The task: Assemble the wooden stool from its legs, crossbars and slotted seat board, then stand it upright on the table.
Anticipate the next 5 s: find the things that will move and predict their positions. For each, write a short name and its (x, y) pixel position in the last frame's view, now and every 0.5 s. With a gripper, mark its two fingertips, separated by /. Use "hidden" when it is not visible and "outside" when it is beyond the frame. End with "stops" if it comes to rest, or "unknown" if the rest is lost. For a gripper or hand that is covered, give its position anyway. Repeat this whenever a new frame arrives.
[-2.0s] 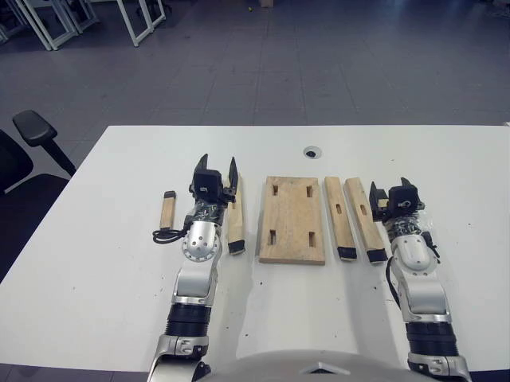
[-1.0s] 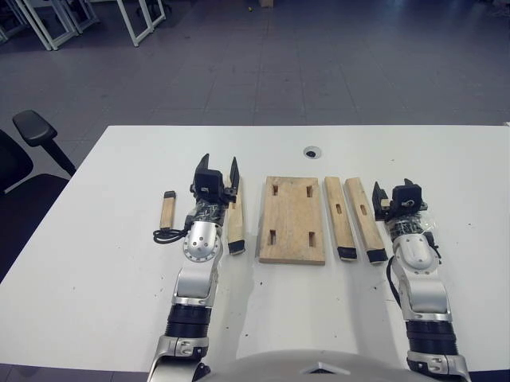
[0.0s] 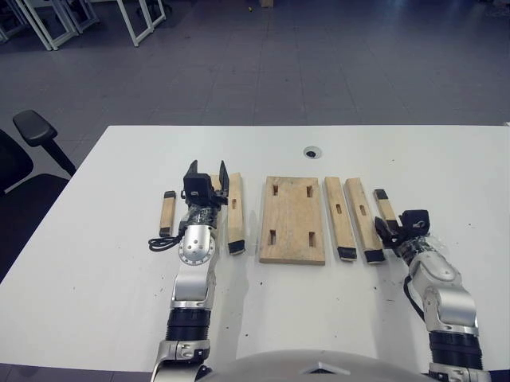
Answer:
short wooden crossbar with black ends: (387, 212) (389, 211) (385, 201) (324, 169) (305, 173) (295, 185) (296, 189) (216, 177) (198, 186) (197, 193) (198, 192)
left gripper: (196, 160)/(222, 160) (195, 160)/(221, 160) (204, 155)/(229, 155) (278, 150)/(292, 148) (290, 156)/(304, 153) (285, 166)/(302, 159) (287, 171)/(297, 167) (195, 149)/(212, 153) (175, 157)/(191, 163) (173, 164)/(189, 169) (177, 165)/(192, 169)
right gripper: (376, 216)/(402, 215) (380, 221)/(400, 219) (382, 212)/(397, 209) (326, 186)/(340, 177) (309, 191)/(322, 180) (302, 204)/(314, 192) (303, 208)/(315, 197) (339, 202)/(357, 191) (343, 204)/(362, 193) (340, 208)/(359, 196) (340, 210)/(359, 199)

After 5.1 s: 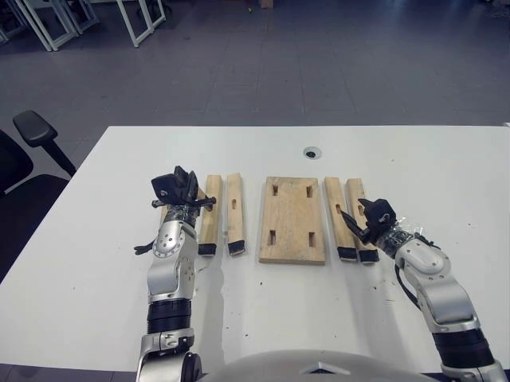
short wooden crossbar with black ends: (198, 193) (199, 193) (202, 190) (200, 186) (202, 184) (214, 186) (212, 186) (204, 187) (205, 184) (248, 112) (277, 103)
slotted wooden stool leg: (210, 215) (208, 215) (209, 214) (208, 213) (210, 213) (215, 213) (216, 213) (214, 213) (213, 211) (273, 149) (308, 145)
left gripper: (178, 166)/(192, 170) (184, 166)/(197, 171) (192, 162)/(202, 169) (193, 142)/(206, 145) (188, 117)/(204, 116) (174, 103)/(193, 102) (190, 202)/(216, 203) (199, 231)/(223, 232) (200, 228)/(217, 229) (249, 177)/(263, 177) (269, 174)/(283, 179)
right gripper: (340, 210)/(359, 199) (342, 210)/(360, 199) (342, 208)/(360, 197) (341, 208)/(360, 197) (341, 209)/(360, 198) (340, 212)/(359, 201) (341, 214)/(359, 203) (342, 214)/(360, 202) (343, 211)/(361, 200) (318, 180)/(332, 178) (314, 173)/(321, 172)

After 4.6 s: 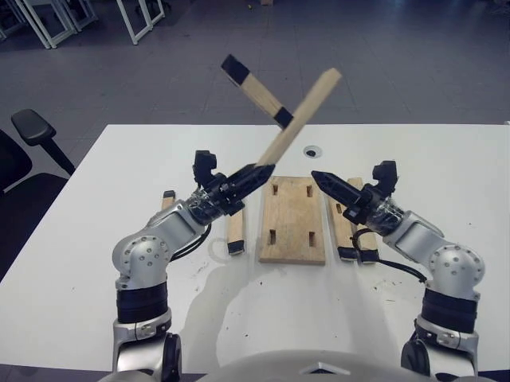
short wooden crossbar with black ends: (259, 94) (281, 105) (303, 116) (324, 132) (341, 138) (342, 134) (317, 138) (297, 150) (293, 156) (290, 162) (302, 155)
slotted wooden stool leg: (288, 134) (313, 148) (337, 162) (356, 175) (370, 175) (371, 165) (349, 160) (328, 165) (325, 166) (322, 167) (332, 164)
slotted wooden stool leg: (236, 214) (236, 214) (236, 214) (236, 214) (235, 214) (231, 214) (225, 214) stops
slotted wooden seat board: (292, 220) (292, 220) (292, 220) (292, 220) (290, 222) (280, 227) (266, 230) (266, 227) (269, 227) (272, 227) (278, 218)
left gripper: (261, 164)/(275, 165) (271, 177)/(285, 182) (281, 189)/(295, 200) (269, 178)/(284, 191) (261, 190)/(273, 210) (256, 216)/(261, 240) (244, 216)/(244, 238) (249, 210)/(244, 235) (258, 203)/(254, 232) (267, 196)/(263, 229) (258, 183)/(260, 217)
right gripper: (312, 172)/(325, 173) (315, 173)/(320, 172) (318, 175)/(316, 171) (329, 181)/(326, 177) (341, 181)/(342, 178) (341, 174)/(345, 170) (321, 174)/(331, 166) (306, 181)/(319, 170) (304, 185)/(316, 172) (302, 189)/(312, 174) (310, 183)/(321, 170)

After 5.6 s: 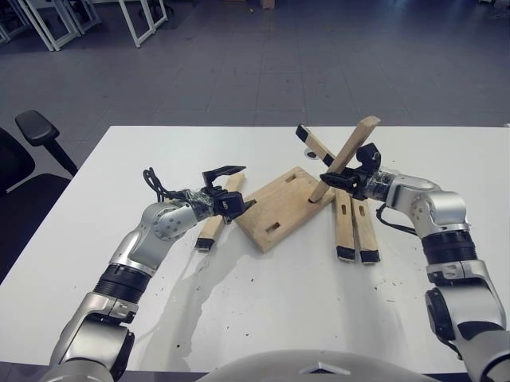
slotted wooden stool leg: (343, 160) (343, 159) (342, 158) (342, 157) (342, 156) (342, 156) (342, 156) (346, 150) (350, 142) stops
slotted wooden stool leg: (343, 218) (343, 218) (343, 218) (343, 218) (343, 218) (343, 218) (343, 218) (347, 218) (358, 217) (363, 216) (363, 216)
slotted wooden stool leg: (363, 220) (363, 220) (363, 220) (363, 220) (363, 220) (365, 221) (384, 201) (420, 105) (390, 61) (331, 102) (304, 135)
slotted wooden seat board: (284, 208) (285, 208) (285, 208) (285, 208) (285, 209) (284, 210) (284, 211) (298, 213) (319, 216) (324, 216) (324, 216)
left gripper: (246, 167)/(256, 201) (246, 167)/(257, 201) (247, 166)/(257, 200) (247, 166)/(258, 199) (236, 174)/(247, 205) (240, 182)/(251, 212) (245, 184)/(255, 215) (253, 191)/(259, 222) (273, 165)/(296, 193) (289, 142)/(315, 151) (306, 151)/(321, 152)
right gripper: (320, 176)/(332, 166) (337, 117)/(358, 110) (354, 59)/(384, 55) (371, 0)/(410, 0) (361, 145)/(391, 142) (357, 236)/(382, 231) (375, 220)/(398, 218) (405, 131)/(433, 134) (381, 102)/(410, 105) (342, 152)/(362, 149) (329, 186)/(343, 178)

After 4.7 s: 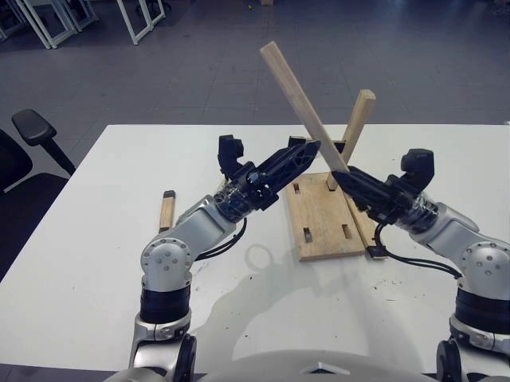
short wooden crossbar with black ends: (317, 145) (317, 145) (317, 145) (317, 145) (317, 146) (316, 164) (314, 182) (312, 177) (315, 174) stops
slotted wooden stool leg: (351, 140) (351, 140) (351, 140) (350, 141) (350, 142) (346, 154) (342, 166) (341, 162) (347, 161) (351, 159) (353, 159)
slotted wooden stool leg: (311, 119) (300, 145) (286, 163) (260, 150) (233, 138) (253, 165) (273, 192) (273, 191) (277, 185) (287, 179) (289, 178)
slotted wooden seat board: (324, 216) (324, 216) (324, 216) (324, 216) (324, 216) (331, 234) (339, 251) (335, 247) (338, 245) stops
left gripper: (301, 143)/(320, 142) (309, 156)/(322, 159) (310, 163)/(318, 170) (280, 151)/(291, 156) (249, 139)/(264, 142) (267, 165)/(279, 171) (284, 190)/(295, 201) (286, 189)/(297, 203) (289, 185)/(300, 199) (296, 180)/(307, 194) (298, 178)/(308, 193)
right gripper: (331, 172)/(347, 166) (327, 196)/(340, 186) (325, 216)/(336, 202) (335, 224)/(346, 207) (345, 232)/(355, 212) (363, 244)/(361, 223) (380, 256)/(367, 235) (363, 244)/(359, 215) (300, 145)/(311, 119) (292, 157)/(300, 136) (297, 158)/(305, 138)

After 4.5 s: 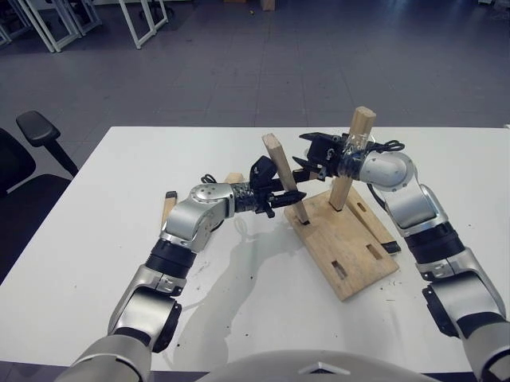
slotted wooden stool leg: (287, 179) (289, 178) (291, 176) (294, 177) (296, 177) (294, 172) (290, 165) (286, 162) (279, 158) stops
slotted wooden seat board: (340, 243) (341, 242) (341, 242) (342, 242) (342, 242) (339, 238) (334, 233) (321, 235) (303, 239) stops
left gripper: (296, 180)/(307, 194) (298, 178)/(308, 193) (299, 177)/(309, 191) (302, 178)/(312, 193) (303, 179)/(313, 193) (293, 190)/(304, 204) (256, 188)/(271, 199) (244, 96)/(268, 101) (277, 31)/(304, 32) (249, 108)/(273, 110) (170, 188)/(194, 188)
right gripper: (292, 157)/(300, 136) (297, 158)/(305, 138) (302, 160)/(310, 140) (303, 164)/(310, 144) (304, 163)/(314, 145) (313, 147)/(327, 127) (345, 167)/(360, 149) (359, 241)/(366, 225) (335, 248)/(340, 231) (340, 237)/(348, 222) (355, 210)/(368, 199)

